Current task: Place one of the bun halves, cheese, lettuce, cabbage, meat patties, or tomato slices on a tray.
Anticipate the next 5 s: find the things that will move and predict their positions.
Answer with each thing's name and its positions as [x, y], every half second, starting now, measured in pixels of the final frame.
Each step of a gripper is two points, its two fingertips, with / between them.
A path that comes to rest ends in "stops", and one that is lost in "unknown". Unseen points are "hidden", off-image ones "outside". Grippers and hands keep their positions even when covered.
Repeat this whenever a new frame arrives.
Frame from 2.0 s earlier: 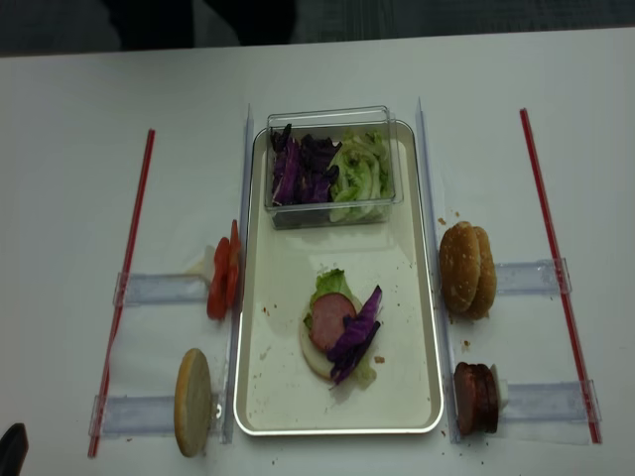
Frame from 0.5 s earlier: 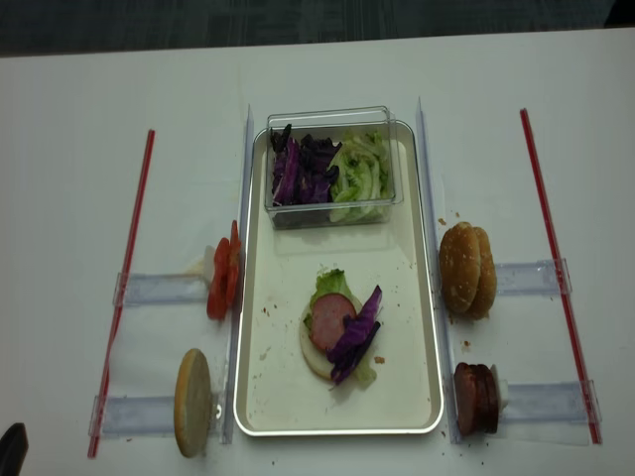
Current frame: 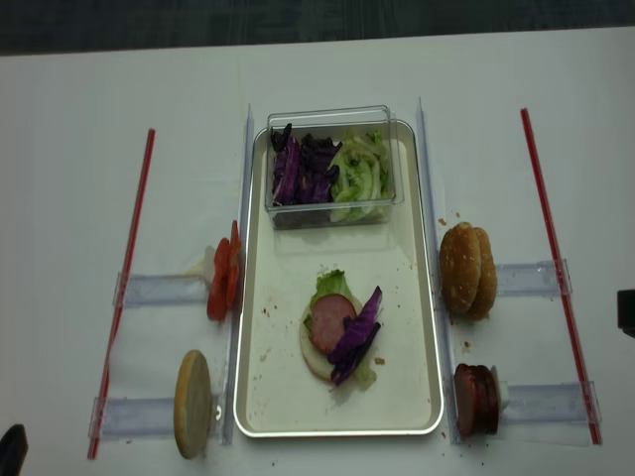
right gripper: outside [569, 256]/[619, 266] [548, 194]/[602, 205] [533, 190]/[586, 202] [482, 216]/[533, 222] [456, 230]/[503, 236] [441, 243]/[488, 249] [431, 249]/[479, 256] [419, 256]/[471, 258] [419, 267]/[473, 266] [431, 270]/[472, 269]

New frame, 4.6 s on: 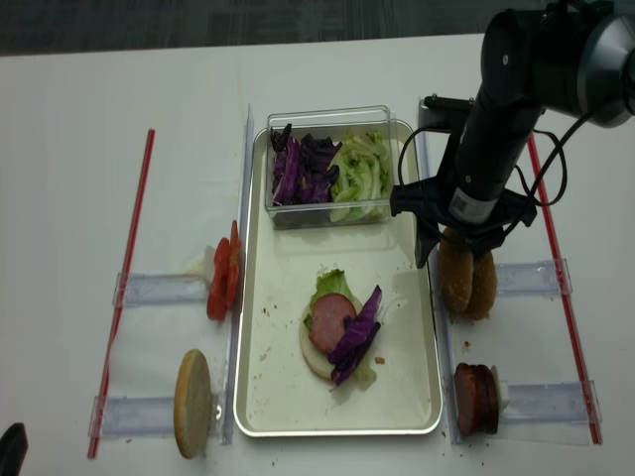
sesame bun top: [456, 270] [457, 272] [457, 273] [456, 271] [447, 241] [424, 226] [405, 219] [390, 229] [374, 254] [359, 279] [350, 293]
right gripper: [420, 268]/[473, 267] [436, 271]/[472, 270] [445, 273]/[470, 272] [444, 271]/[468, 270] [435, 240]/[459, 238] [412, 226]/[436, 223] [395, 219]/[419, 219] [380, 229]/[401, 232] [365, 251]/[381, 258] [351, 274]/[362, 285] [342, 285]/[351, 298]

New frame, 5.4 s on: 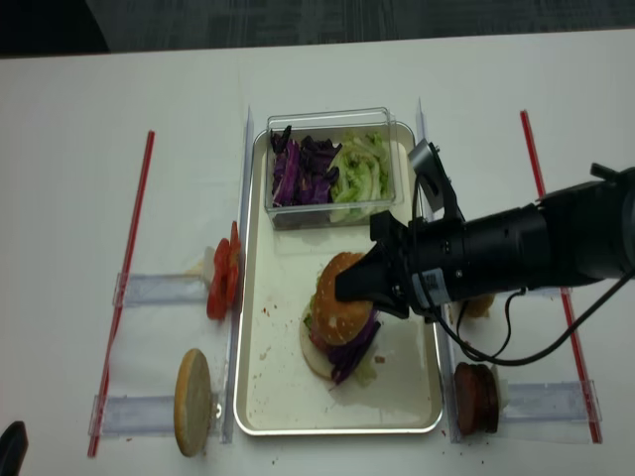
sesame bun top: [343, 298] [337, 299] [337, 310] [337, 313] [339, 317] [340, 317] [342, 318] stops
right gripper: [335, 290]/[345, 302] [329, 290]/[339, 303] [329, 300]/[339, 313] [328, 300]/[343, 320] [323, 297]/[349, 326] [323, 298]/[350, 327] [329, 307]/[356, 329] [336, 306]/[362, 324] [342, 301]/[367, 314] [351, 311]/[376, 315] [363, 300]/[390, 300]

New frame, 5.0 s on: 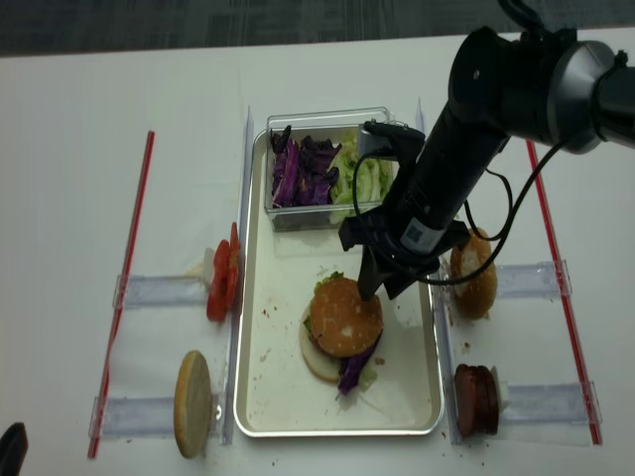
right gripper: [364, 299]/[391, 298] [369, 259]/[398, 256] [378, 153]/[408, 148] [391, 125]/[422, 118] [426, 101]/[458, 95] [483, 83]/[517, 80] [536, 75]/[571, 75] [569, 100]/[606, 102] [588, 150]/[627, 154] outside outside

